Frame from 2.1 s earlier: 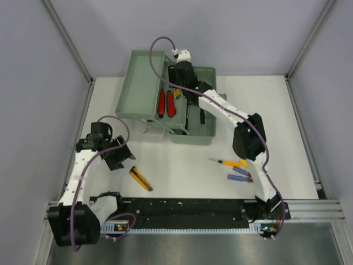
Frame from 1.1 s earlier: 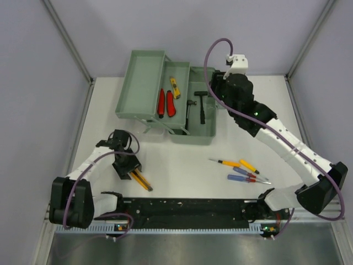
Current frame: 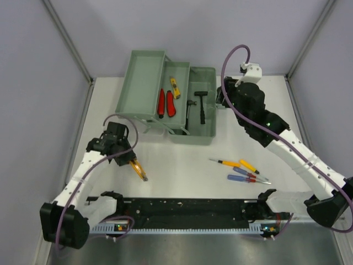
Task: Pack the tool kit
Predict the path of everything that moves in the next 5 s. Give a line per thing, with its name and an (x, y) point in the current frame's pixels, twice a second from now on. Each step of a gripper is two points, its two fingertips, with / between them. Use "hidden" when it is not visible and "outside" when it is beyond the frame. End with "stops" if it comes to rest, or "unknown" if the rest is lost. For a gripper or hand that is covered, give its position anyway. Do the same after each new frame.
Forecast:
yellow and black utility knife: (138, 169) (147, 131) (167, 99) (180, 95) (181, 95) stops
robot's left gripper: (130, 162)/(135, 159) (141, 121)/(147, 121) (163, 84)/(169, 83) (176, 88)/(181, 89) (179, 86)/(184, 87) (181, 85)/(186, 85) (174, 84)/(186, 84) (167, 62)/(184, 61) (125, 67)/(137, 60) (79, 76)/(99, 65) (99, 80)/(118, 74)
robot's right gripper: (220, 88)/(233, 89) (230, 95)/(243, 98) (237, 99)/(250, 102) (241, 102)/(254, 106) (243, 107)/(256, 111) (244, 110)/(256, 113) (243, 110)/(255, 114) (235, 127)/(248, 131) (240, 148)/(252, 156) (244, 152)/(254, 161) (245, 163)/(251, 174)

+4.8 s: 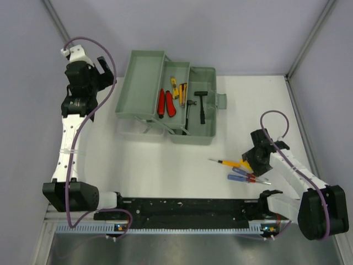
yellow screwdriver: (254, 169) (254, 170) (255, 165) (255, 160) (255, 154) (252, 148) (231, 120) (214, 110) (207, 108) (179, 95) (140, 87)
robot's left gripper: (91, 80)/(111, 72) (108, 80)/(126, 74) (136, 87)/(151, 86) (151, 95)/(165, 97) (152, 96)/(166, 99) (156, 100)/(169, 103) (180, 117)/(191, 120) (202, 123)/(210, 126) (207, 124)/(207, 124) (172, 108)/(174, 108) (138, 100)/(141, 100)
robot's right gripper: (246, 162)/(253, 172) (247, 161)/(252, 172) (247, 159)/(251, 170) (248, 163)/(249, 167) (247, 150)/(253, 157) (250, 151)/(250, 151) (232, 121)/(232, 121) (209, 112)/(209, 112) (206, 110)/(207, 111) (214, 117)/(220, 120) (225, 143)/(231, 147)

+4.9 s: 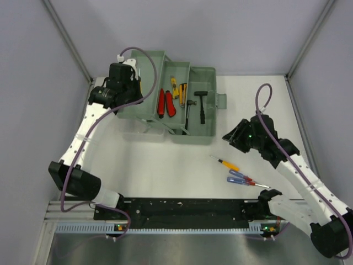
yellow screwdriver: (140, 87) hidden hidden (135, 96) (135, 96) (135, 96) (135, 96) (135, 96) (135, 96) hidden hidden
yellow screwdriver: (224, 163) (224, 163) (224, 163) (224, 163) (225, 163) (226, 162) (227, 158) (225, 151) (216, 136) (209, 121) (206, 113)
long blue and red screwdriver: (248, 183) (248, 183) (248, 183) (248, 183) (248, 183) (248, 184) (250, 192) (251, 197) stops
robot's left gripper: (139, 98)/(142, 98) (133, 104)/(138, 104) (131, 98)/(141, 97) (145, 93)/(157, 93) (151, 92)/(162, 92) (150, 91)/(161, 91) (150, 91)/(161, 91) (155, 95)/(165, 95) (173, 110)/(182, 111) (193, 115)/(200, 119) (202, 125)/(205, 128)
robot's right gripper: (224, 137)/(230, 142) (229, 149)/(237, 155) (229, 154)/(239, 160) (220, 156)/(232, 156) (215, 160)/(225, 157) (220, 159)/(226, 158) (225, 155)/(226, 155) (225, 143)/(226, 143) (217, 129)/(218, 129) (208, 111)/(209, 111) (206, 103)/(207, 103)

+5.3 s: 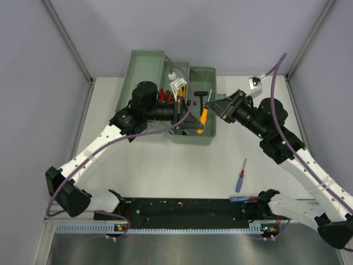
yellow screwdriver: (205, 112) (176, 97) (148, 85) (144, 85) (141, 86) (139, 88) (139, 88) (139, 88) hidden (139, 88) (139, 88)
small blue and red screwdriver: (242, 176) (242, 176) (242, 176) (242, 176) (242, 176) (242, 176) (242, 175) (241, 170) (235, 137) (226, 117) (219, 108)
robot's left gripper: (203, 126)/(203, 126) (177, 100)/(177, 100) (148, 96)/(148, 96) (138, 93)/(148, 93) (140, 86)/(152, 85) (146, 86)/(158, 85) (149, 88)/(161, 88) (160, 94)/(169, 94) (197, 117)/(203, 119) (212, 128)/(218, 131) (219, 132)/(219, 132)
robot's right gripper: (206, 102)/(207, 103) (218, 105)/(227, 113) (227, 125)/(237, 134) (234, 142)/(244, 152) (238, 157)/(248, 166) (240, 168)/(250, 177) (240, 173)/(246, 178) (242, 172)/(243, 173) (235, 135)/(236, 135) (225, 113)/(226, 114) (220, 110)/(221, 111)

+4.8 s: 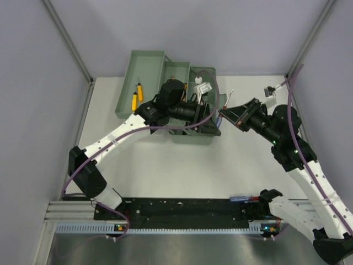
small blue and red screwdriver: (223, 111) (213, 103) (176, 82) hidden (152, 84) stops
long blue and red screwdriver: (251, 198) (251, 198) (251, 198) (251, 198) (251, 198) (251, 198) (251, 198) (251, 198) (251, 198) (250, 190) (243, 152)
robot's left gripper: (216, 131)/(221, 133) (216, 131)/(217, 132) (177, 101)/(180, 102) (151, 93)/(155, 93) (146, 93)/(155, 92) (145, 79)/(156, 77) (145, 82)/(156, 81) (149, 90)/(159, 89) (151, 93)/(161, 92) stops
robot's right gripper: (221, 110)/(222, 111) (219, 108)/(223, 114) (224, 113)/(230, 120) (222, 128)/(227, 135) (225, 154)/(230, 161) (233, 163)/(240, 174) (238, 177)/(245, 189) (237, 183)/(244, 193) (237, 193)/(241, 201) (238, 197)/(239, 198) (231, 162)/(232, 164)

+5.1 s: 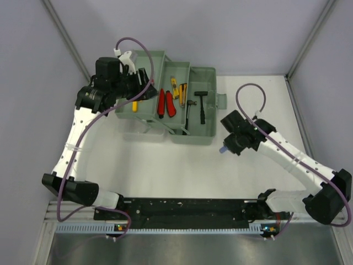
yellow screwdriver: (135, 96) (135, 96) (135, 96) (134, 96) (131, 96) (125, 97) stops
small blue and red screwdriver: (152, 84) (152, 84) (152, 84) hidden hidden (141, 86) stops
long blue and red screwdriver: (240, 140) (182, 92) (149, 83) (142, 91) (141, 92) (138, 93) stops
robot's left gripper: (147, 94)/(158, 92) (134, 93)/(145, 91) (107, 97)/(120, 92) (107, 99)/(120, 93) (101, 99)/(114, 92) (93, 107)/(103, 98) (107, 109)/(113, 100) (115, 108)/(120, 103) (124, 113)/(129, 110) (126, 111)/(126, 111) (121, 109)/(121, 109)
robot's right gripper: (228, 146)/(228, 147) (176, 97)/(177, 97) (143, 100)/(144, 100) (146, 101)/(150, 100) (147, 97)/(155, 96) (190, 95)/(200, 94) (221, 119)/(235, 125) (218, 124)/(230, 130) (220, 126)/(231, 133) (220, 129)/(230, 136) (217, 121)/(226, 129)

